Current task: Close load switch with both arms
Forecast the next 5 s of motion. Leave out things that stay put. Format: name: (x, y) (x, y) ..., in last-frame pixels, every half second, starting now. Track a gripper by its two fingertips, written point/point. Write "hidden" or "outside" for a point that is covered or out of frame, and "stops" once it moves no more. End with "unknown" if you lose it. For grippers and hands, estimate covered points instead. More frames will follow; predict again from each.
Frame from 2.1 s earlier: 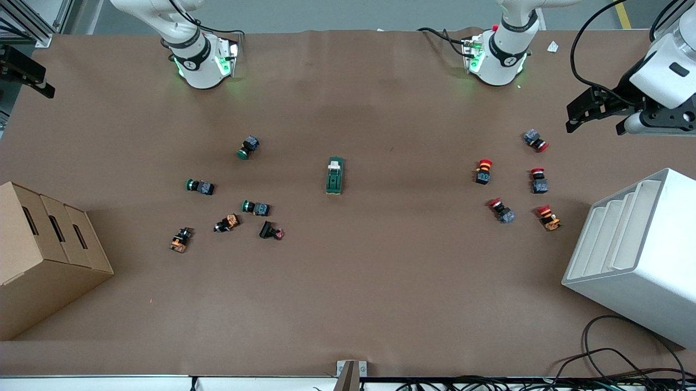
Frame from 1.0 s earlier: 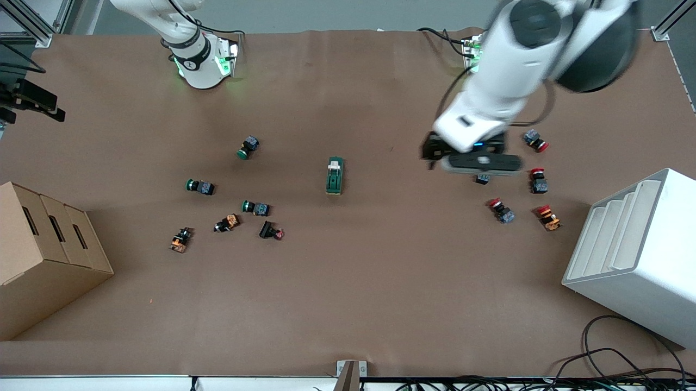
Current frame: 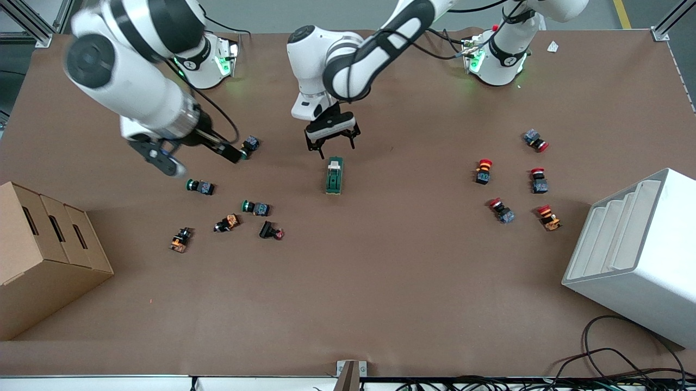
white load switch lever: (334, 165) (334, 165) (334, 165) (334, 165) hidden hidden hidden hidden hidden hidden (333, 189)
robot's left gripper: (323, 157)/(351, 147) (317, 149)/(343, 143) (321, 154)/(346, 152) (322, 159)/(348, 160) stops
robot's right gripper: (211, 138)/(239, 158) (269, 158)/(291, 180) (303, 169)/(322, 190) (324, 161)/(343, 179) (329, 164)/(347, 181) (333, 160)/(351, 176) (333, 163)/(350, 180) (331, 174)/(347, 193) (331, 176)/(347, 196) (335, 185)/(351, 205) (332, 193)/(348, 213)

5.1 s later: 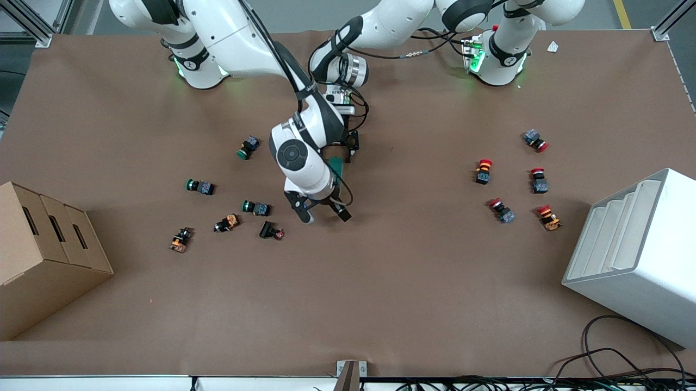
robot's left gripper: (322, 162)/(349, 163) (322, 162)/(349, 163) (322, 162)/(349, 163) (322, 162)/(349, 163) (323, 162)/(349, 163) (328, 173)/(354, 167) (328, 182)/(358, 168) (373, 197)/(408, 181) (433, 210)/(473, 193) (496, 210)/(541, 198) (580, 181)/(630, 174)
robot's right gripper: (331, 196)/(346, 217) (295, 219)/(315, 237) (203, 233)/(233, 241) (88, 215)/(126, 216) (41, 178)/(84, 177) (32, 147)/(76, 146) (28, 133)/(73, 132) (21, 118)/(67, 116) (13, 110)/(61, 110) (1, 107)/(51, 107) (4, 112)/(54, 112)

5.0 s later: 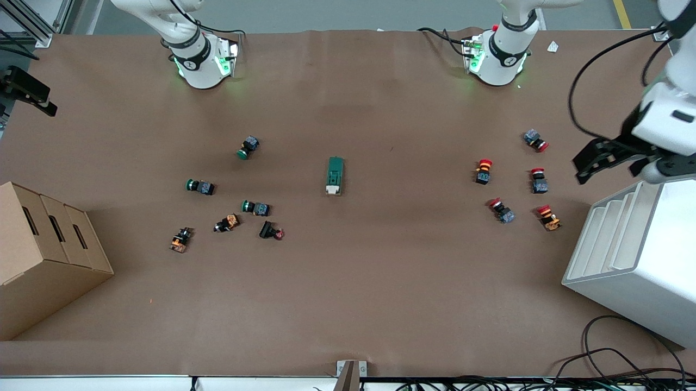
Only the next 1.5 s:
robot's left gripper: (579, 181)/(629, 174) (591, 153)/(639, 150) (592, 135)/(638, 133) (576, 126)/(622, 127)
robot's right gripper: (4, 112)/(53, 112) (9, 113)/(57, 114) (18, 112)/(64, 112) (19, 112)/(66, 112)

